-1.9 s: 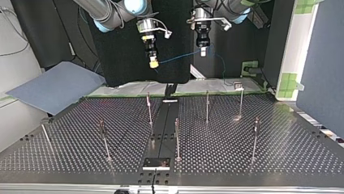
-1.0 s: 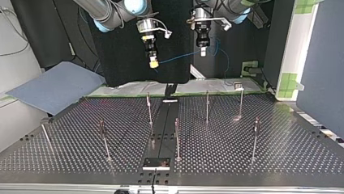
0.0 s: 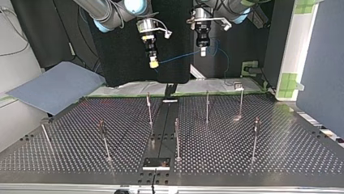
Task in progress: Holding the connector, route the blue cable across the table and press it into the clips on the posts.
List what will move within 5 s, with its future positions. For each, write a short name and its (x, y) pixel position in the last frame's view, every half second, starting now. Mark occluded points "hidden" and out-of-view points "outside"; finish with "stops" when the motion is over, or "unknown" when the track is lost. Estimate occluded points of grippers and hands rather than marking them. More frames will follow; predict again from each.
blue cable with connector: (205, 53) (204, 53) (205, 54) (204, 54) (204, 53) (205, 53) (205, 53) (206, 52) (209, 45) (211, 47) (214, 54)
robot's left gripper: (203, 55) (203, 55) (203, 55) (203, 55) (203, 55) (203, 55) (203, 55) (203, 55) (212, 43) (213, 48) (216, 58)

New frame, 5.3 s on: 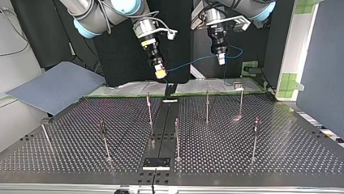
blue cable with connector: (219, 58) (228, 64) (236, 70) (244, 76) (249, 83) (252, 93) (253, 102) (252, 108) (250, 110) (246, 112) (243, 113)
robot's left gripper: (222, 63) (235, 67) (246, 77) (260, 79) (268, 89) (273, 101) (276, 111) (275, 119) (280, 130) (278, 137) (273, 141)
robot's right gripper: (162, 73) (168, 75) (178, 78) (187, 84) (191, 95) (189, 103) (194, 110) (194, 114) (193, 115) (193, 118) (194, 123)

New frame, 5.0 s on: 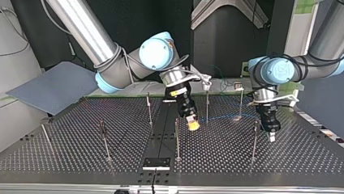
blue cable with connector: (243, 113) (242, 116) (241, 120) (242, 123) (243, 118) (244, 114) stops
robot's left gripper: (273, 141) (272, 140) (269, 140) (275, 135) (277, 124) (269, 116) (265, 105) (255, 101) (250, 115) (247, 127) (242, 132)
robot's right gripper: (194, 123) (193, 131) (188, 136) (186, 138) (192, 128) (198, 117) (194, 119) stops

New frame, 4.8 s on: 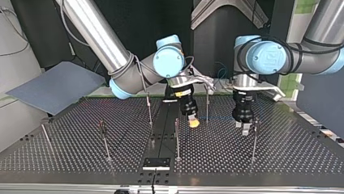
blue cable with connector: (242, 114) (242, 114) (243, 111) (241, 105) (239, 100) (238, 98) (236, 97) (235, 98) (234, 100) (233, 102) (231, 103)
robot's left gripper: (242, 130) (240, 132) (241, 124) (236, 108) (231, 96) (229, 92) (226, 87) (224, 92) (221, 95) (222, 103) (225, 109)
robot's right gripper: (194, 120) (194, 119) (194, 118) (192, 111) (190, 103) (189, 92) (187, 89) (185, 91) (185, 92) (181, 95) (175, 99)

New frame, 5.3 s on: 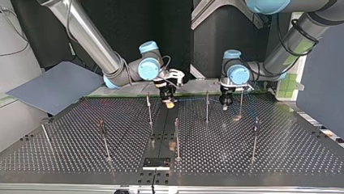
robot's left gripper: (225, 110) (227, 112) (228, 106) (228, 103) (226, 93) (215, 89) (211, 85) (200, 92) (187, 87) (186, 95) (187, 106)

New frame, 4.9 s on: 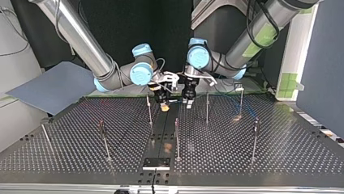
blue cable with connector: (228, 98) (228, 100) (228, 99) (226, 101) (223, 103) (221, 105) (219, 105) (217, 106) (215, 110) (213, 115) (212, 116)
robot's left gripper: (187, 105) (192, 104) (193, 104) (196, 108) (198, 111) (202, 116) (198, 123) (195, 123) (192, 133) (197, 139) (196, 135)
robot's right gripper: (166, 105) (166, 105) (167, 104) (164, 108) (157, 108) (150, 114) (148, 115) (145, 117) (139, 121) (131, 124) (129, 125)

